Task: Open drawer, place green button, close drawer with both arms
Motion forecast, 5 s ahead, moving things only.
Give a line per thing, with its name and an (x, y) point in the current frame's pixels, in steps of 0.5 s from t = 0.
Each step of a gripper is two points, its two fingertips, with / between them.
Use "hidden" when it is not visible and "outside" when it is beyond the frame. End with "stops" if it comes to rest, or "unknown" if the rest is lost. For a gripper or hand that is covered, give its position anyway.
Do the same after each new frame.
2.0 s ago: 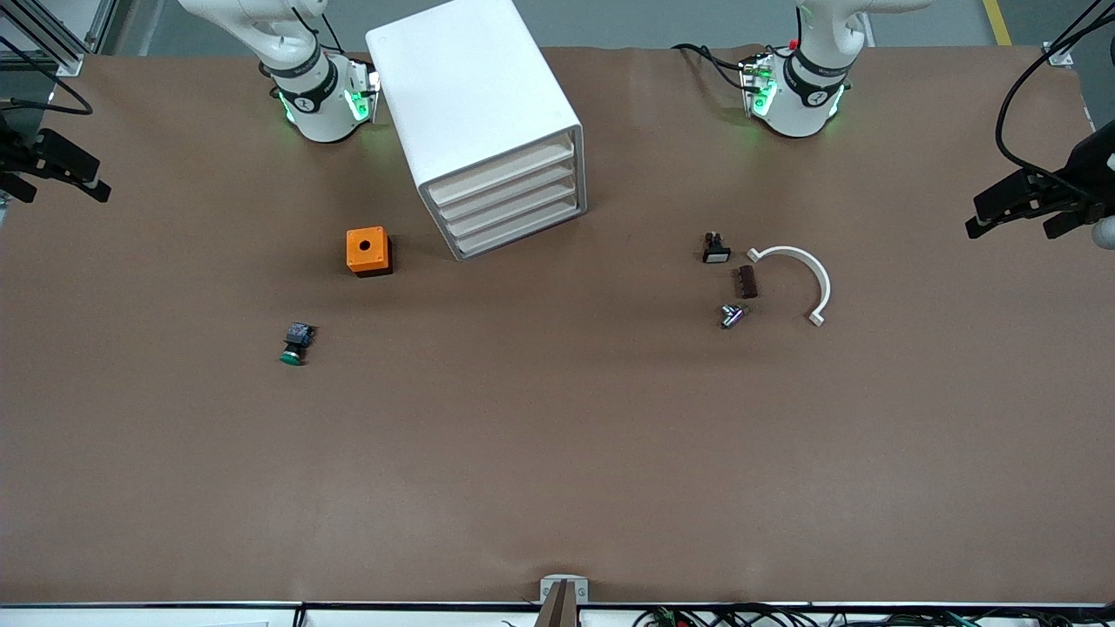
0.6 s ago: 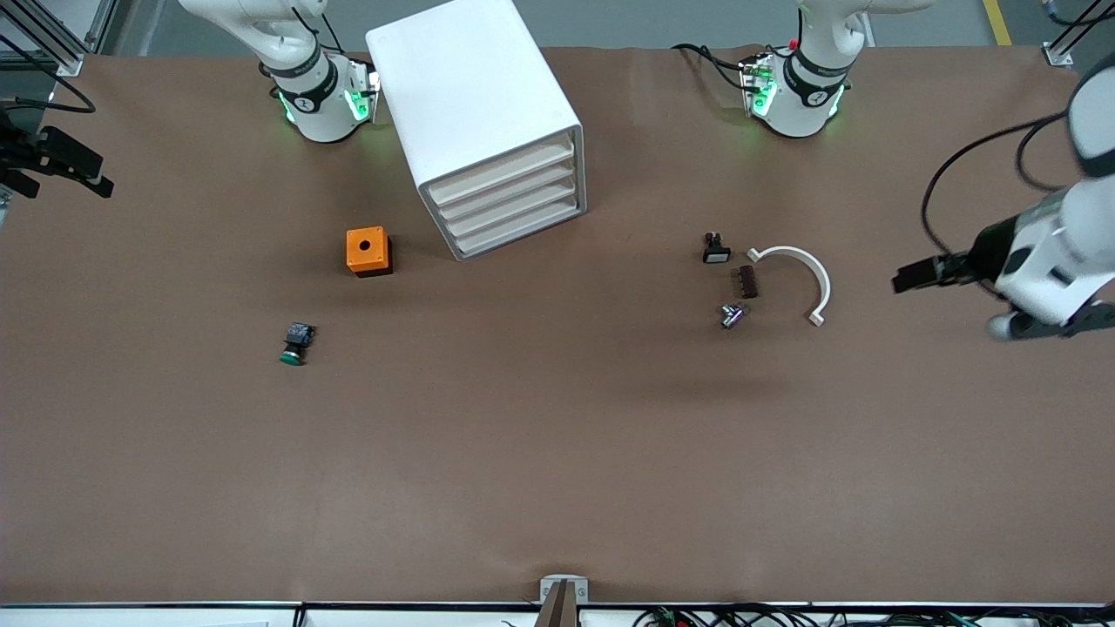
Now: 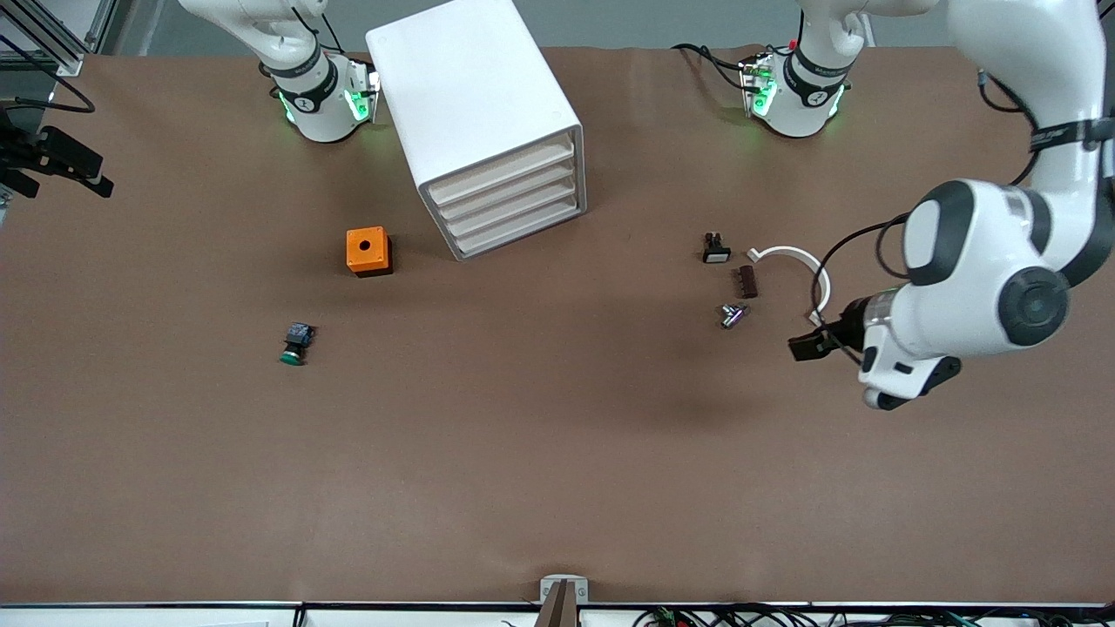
white drawer: (497, 172) (497, 172) (497, 172) (497, 172) (497, 172) (497, 172) (497, 172) (497, 172) (499, 177) (503, 187) (518, 218)
robot's left gripper: (791, 346)/(838, 321) (715, 339)/(751, 301) (652, 299)/(677, 255) (623, 277)/(632, 235) (590, 263)/(592, 225) (567, 247)/(566, 224) (547, 223)/(546, 201) (538, 203)/(537, 185) (539, 199)/(539, 194) (547, 221)/(547, 216) (567, 259)/(567, 255)
robot's right gripper: (39, 191)/(108, 191) (38, 191)/(108, 191) (38, 192)/(107, 192) (43, 202)/(112, 202) (55, 236)/(122, 237) (64, 259)/(130, 260) (126, 278)/(185, 286) (201, 319)/(251, 326) (267, 344)/(310, 352) (271, 343)/(313, 351) (275, 336)/(317, 344)

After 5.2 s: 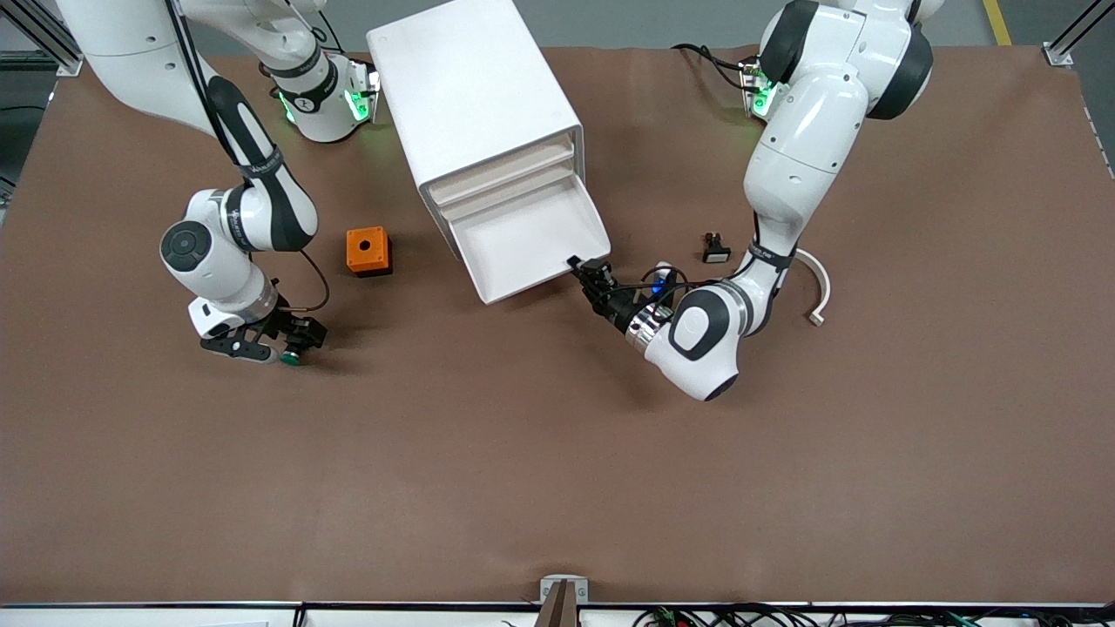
green push button: (298, 345) (298, 345) (297, 344) (305, 333) (367, 302) (439, 266) (490, 250) (532, 241) (545, 236) stops
robot's left gripper: (570, 264)/(569, 259) (572, 274)/(571, 265) (588, 298)/(587, 267) (629, 306)/(647, 265) (665, 314)/(702, 279) (679, 374)/(721, 347) (699, 398)/(745, 375) (722, 406)/(771, 383) (724, 406)/(774, 385) (715, 403)/(766, 382) (711, 401)/(762, 380)
robot's right gripper: (275, 335)/(316, 343) (277, 335)/(317, 343) (290, 338)/(308, 342) (291, 326)/(310, 332) (363, 287)/(380, 297) (443, 250)/(460, 262) (494, 237)/(510, 249) (524, 239)/(540, 250) (537, 227)/(553, 237) (539, 226)/(555, 237) (521, 219)/(561, 244)

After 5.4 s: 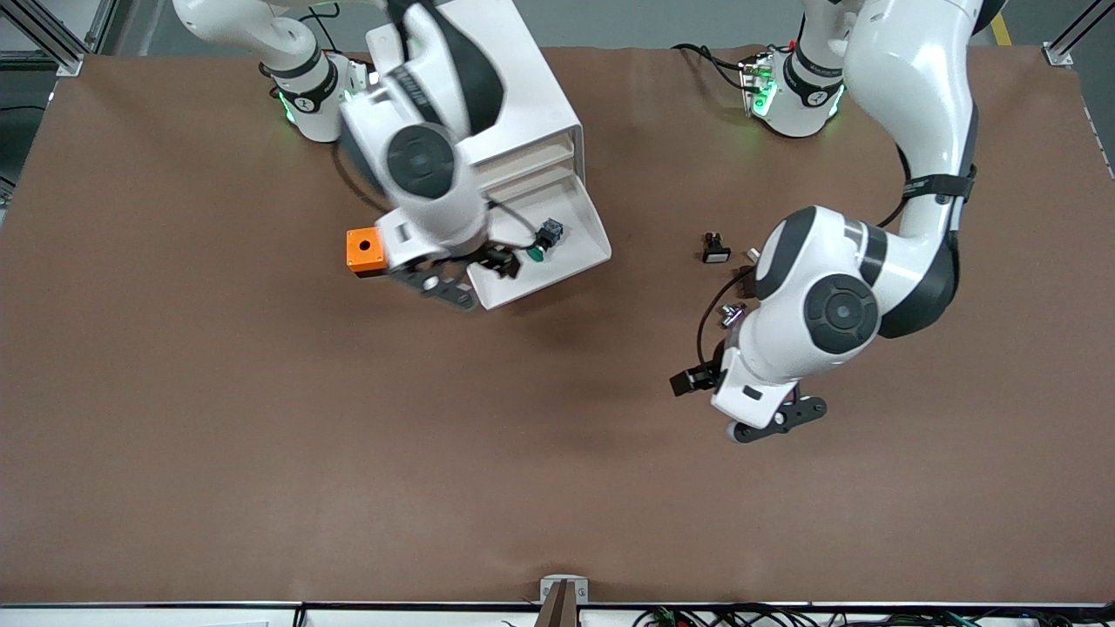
white drawer: (526, 233) (526, 233) (526, 233) (526, 233) (526, 233) (526, 233) (526, 233) (526, 233) (520, 222) (508, 198) (497, 173)
robot's left gripper: (683, 387)/(735, 370) (625, 355)/(677, 345) (593, 333)/(642, 327) (574, 318)/(622, 311) (577, 317)/(624, 310) (551, 321)/(596, 305) (537, 318)/(583, 304) (527, 304)/(571, 293) (517, 294)/(561, 282) (498, 267)/(540, 253) (486, 241)/(527, 228)
robot's right gripper: (449, 251)/(500, 271) (279, 293)/(339, 304) (74, 271)/(141, 267) (50, 272)/(120, 265) (34, 266)/(107, 259) (8, 231)/(85, 224) outside/(73, 221) (14, 206)/(89, 199) (31, 194)/(104, 188) stops

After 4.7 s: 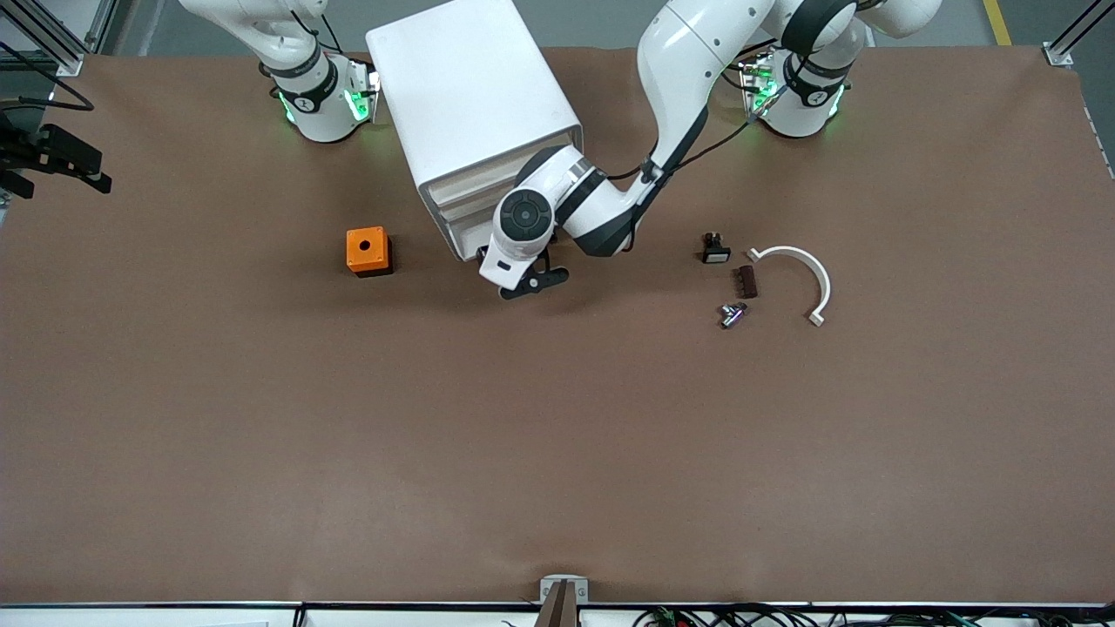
robot's left gripper: (493, 257)/(535, 244) (484, 239)/(525, 225) (482, 236)/(522, 221) (484, 243)/(524, 228) (516, 299)/(562, 292) (573, 316)/(624, 318) (658, 287)/(711, 301) (805, 259)/(859, 281) (902, 240)/(960, 262) (963, 250)/(1024, 261) (940, 274)/(1000, 273)

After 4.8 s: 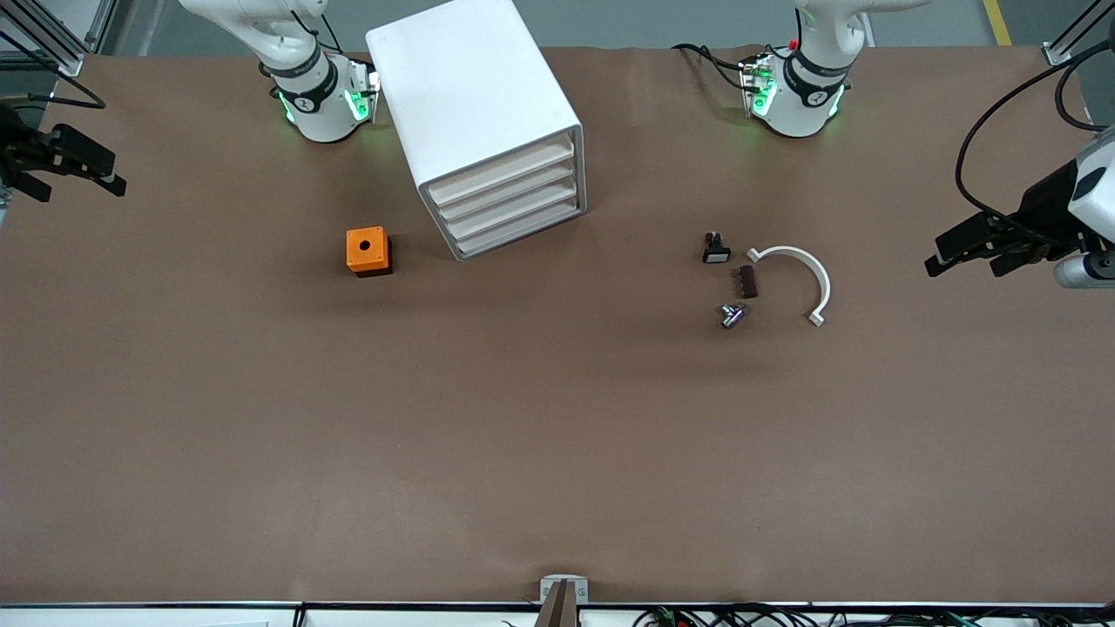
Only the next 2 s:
robot's left gripper: (931, 272)/(991, 271) (953, 274)/(1014, 272) (966, 277)/(1032, 272) (977, 281)/(1046, 276) (988, 281)/(1061, 275)

